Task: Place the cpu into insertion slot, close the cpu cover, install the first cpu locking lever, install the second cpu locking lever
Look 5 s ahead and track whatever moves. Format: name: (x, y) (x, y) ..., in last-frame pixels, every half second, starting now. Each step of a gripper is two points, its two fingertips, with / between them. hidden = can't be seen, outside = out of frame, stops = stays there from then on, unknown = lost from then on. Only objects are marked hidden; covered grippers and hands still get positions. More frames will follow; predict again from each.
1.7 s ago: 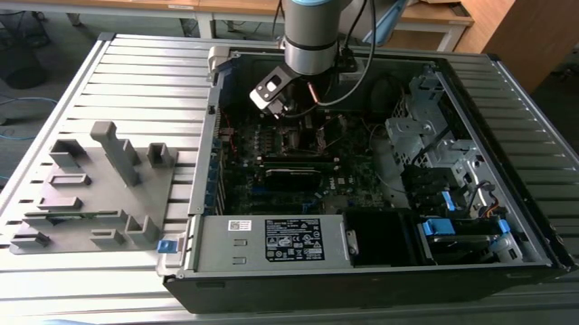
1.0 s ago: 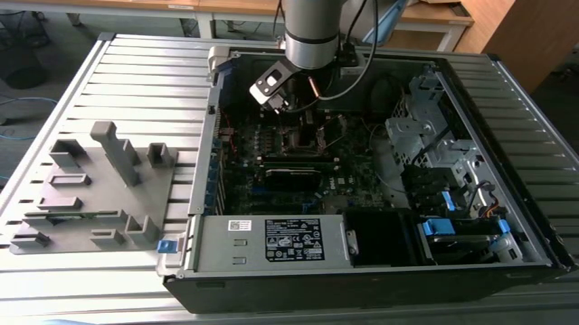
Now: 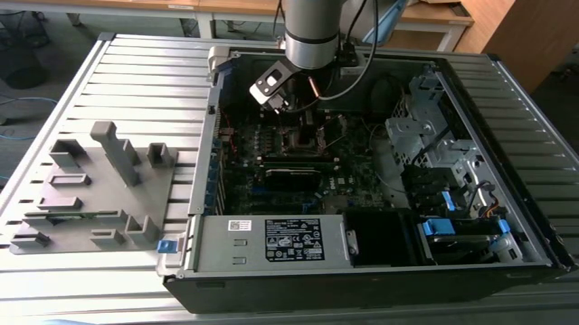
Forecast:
gripper: (306, 142)/(304, 123) (305, 139)/(304, 127) (305, 135)/(304, 132) stops

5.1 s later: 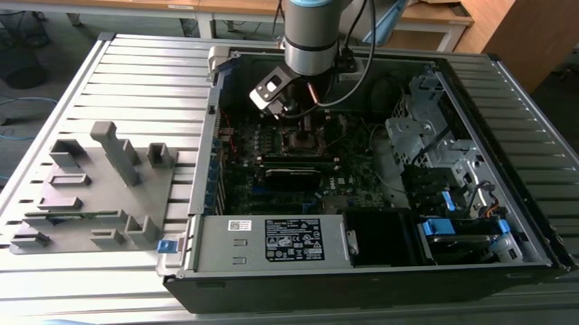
gripper: (304, 136)/(304, 136) (304, 137)/(304, 136) (304, 137)/(304, 136) (304, 137)/(304, 137) (304, 137)/(304, 137) (304, 134)/(304, 134) (305, 131)/(305, 131) (305, 127)/(305, 127) stops

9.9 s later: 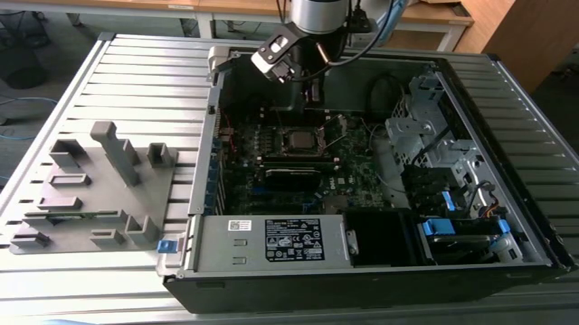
gripper: (309, 114)/(309, 114) (312, 114)/(312, 114) (312, 114)/(312, 114) (312, 114)/(312, 114) (315, 114)/(315, 114) (316, 114)/(316, 114) (316, 114)/(316, 114) (317, 114)/(317, 114) (321, 114)/(321, 114) (326, 114)/(326, 114) (331, 114)/(331, 114)

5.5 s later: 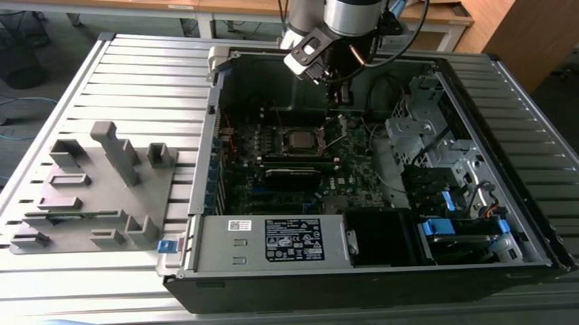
gripper: (332, 114)/(332, 114) (332, 114)/(332, 114) (330, 114)/(330, 114) (331, 114)/(331, 114) (334, 114)/(334, 114) (338, 114)/(338, 114) (344, 114)/(344, 114) (349, 114)/(348, 114) (353, 114)/(353, 114) (354, 115)/(354, 115) (356, 117)/(356, 117)

